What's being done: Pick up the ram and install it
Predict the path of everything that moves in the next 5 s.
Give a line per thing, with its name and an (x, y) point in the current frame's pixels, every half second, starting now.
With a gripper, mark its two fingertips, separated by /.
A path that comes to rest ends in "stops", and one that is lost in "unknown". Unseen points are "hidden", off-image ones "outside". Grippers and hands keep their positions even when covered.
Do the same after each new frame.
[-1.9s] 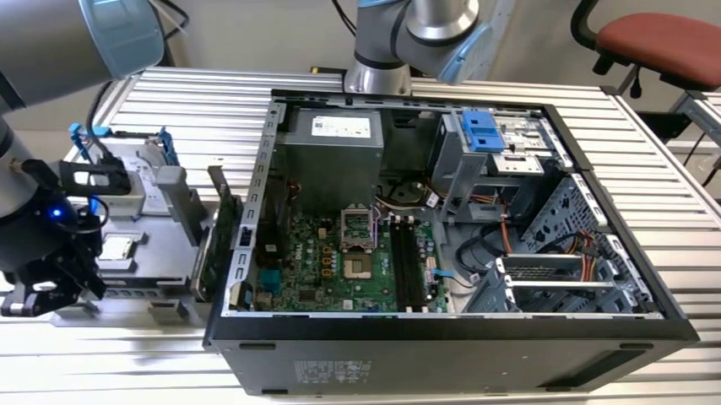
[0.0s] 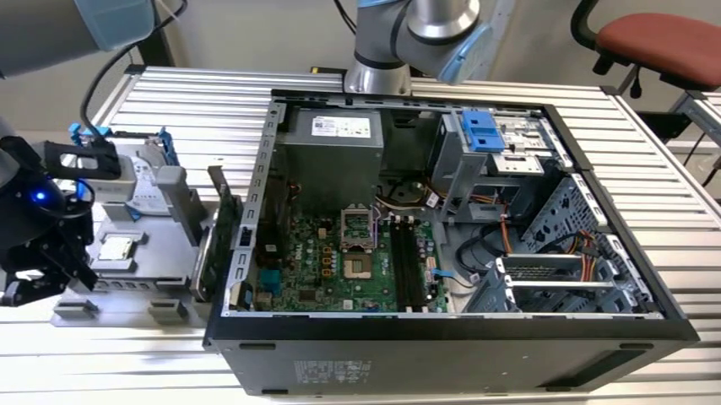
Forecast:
RAM stick: (89, 283) (87, 280) (86, 277) (84, 274) (83, 271) (81, 266) (80, 261) (77, 255) (74, 250) (69, 243) (64, 237)
gripper: (85, 285)/(85, 285) (82, 282)/(82, 282) (78, 278)/(78, 278) (74, 274)/(74, 274) (71, 271)/(71, 271) (70, 267)/(70, 267) (69, 261)/(69, 261) (67, 256)/(67, 256) (63, 251)/(63, 251) (58, 246)/(58, 246) (51, 238)/(51, 238)

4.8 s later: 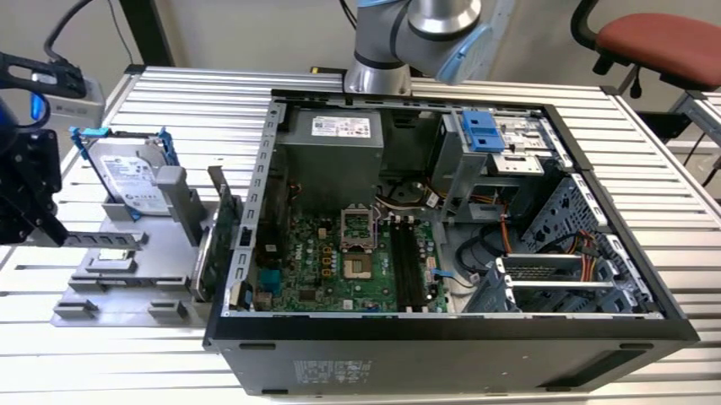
RAM stick: (66, 240) (61, 233) (54, 224) (46, 214) (37, 204) (28, 190) (20, 181) (16, 177) (15, 177) (29, 177) (43, 177)
gripper: (54, 241)/(54, 241) (47, 234)/(47, 234) (40, 227)/(40, 227) (31, 217)/(31, 217) (20, 205)/(20, 205) (7, 192)/(7, 192) outside outside outside (6, 178)/(6, 178) (21, 178)/(21, 178)

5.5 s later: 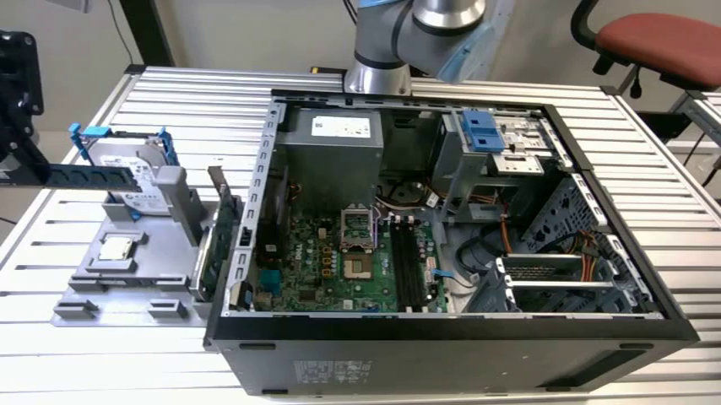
RAM stick: (56, 177) (74, 177) (93, 177) (116, 177) (139, 177) (161, 178) (184, 178) (206, 178) (229, 178) (251, 179) (272, 179)
gripper: (35, 178)/(35, 178) (55, 179)/(55, 179) (78, 179)/(78, 179) (103, 179)/(103, 179) (127, 179)/(127, 179) (150, 179)/(150, 179) (173, 180)/(173, 180) (197, 180)/(197, 180) (220, 180)/(220, 180) (242, 180)/(242, 180) (260, 181)/(260, 181)

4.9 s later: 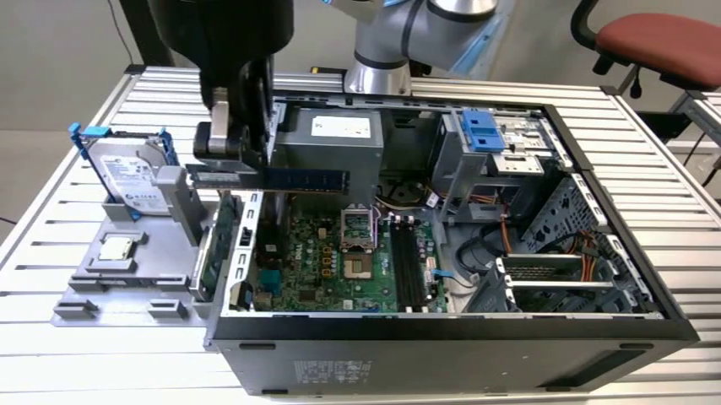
RAM stick: (269, 179) (285, 179) (296, 179) (308, 179) (321, 179) (341, 179) (361, 180) (381, 180) (399, 180) (417, 181) (435, 181)
gripper: (257, 181)/(257, 181) (274, 181)/(274, 181) (286, 181)/(286, 181) (298, 181)/(298, 181) (308, 180)/(308, 180) (328, 180)/(328, 180) (347, 180)/(347, 180) (367, 180)/(367, 180) (386, 181)/(386, 181) (404, 181)/(404, 181) (421, 181)/(421, 181)

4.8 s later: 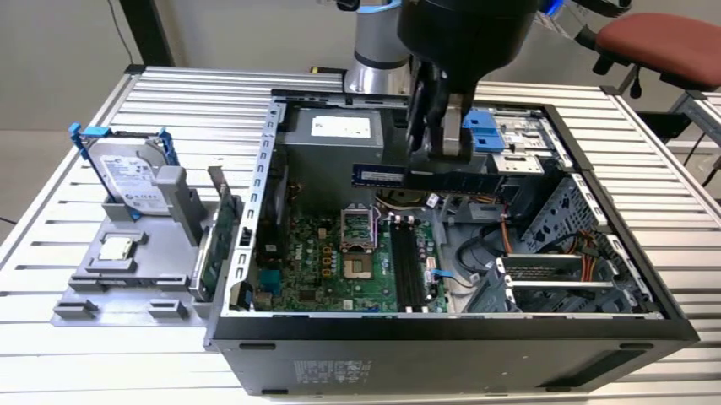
RAM stick: (428, 181) (445, 181) (459, 180) (466, 180) (470, 177) (466, 165) (463, 152) (459, 140) (455, 130) (452, 121) (449, 113)
gripper: (414, 181)/(414, 181) (431, 181)/(431, 181) (445, 181)/(445, 181) (456, 180)/(456, 180) (457, 180)/(457, 180) (455, 174)/(455, 174) (449, 157)/(449, 157) (444, 141)/(444, 141) (440, 127)/(440, 127) (435, 113)/(435, 113) (434, 108)/(434, 108)

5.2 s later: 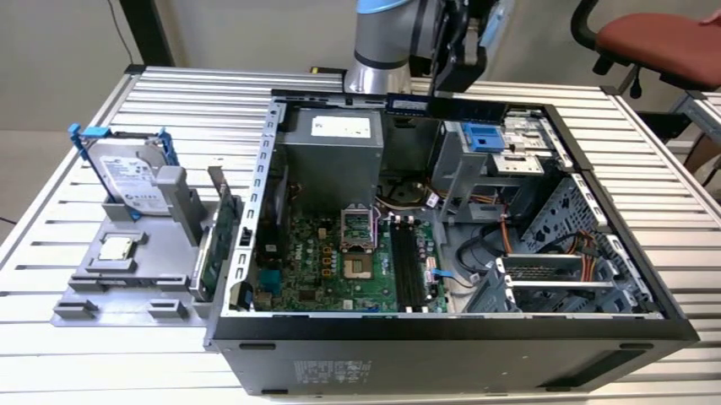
red office chair: (656, 47) (662, 48) (669, 49) (675, 49) (682, 49) (688, 49) stops

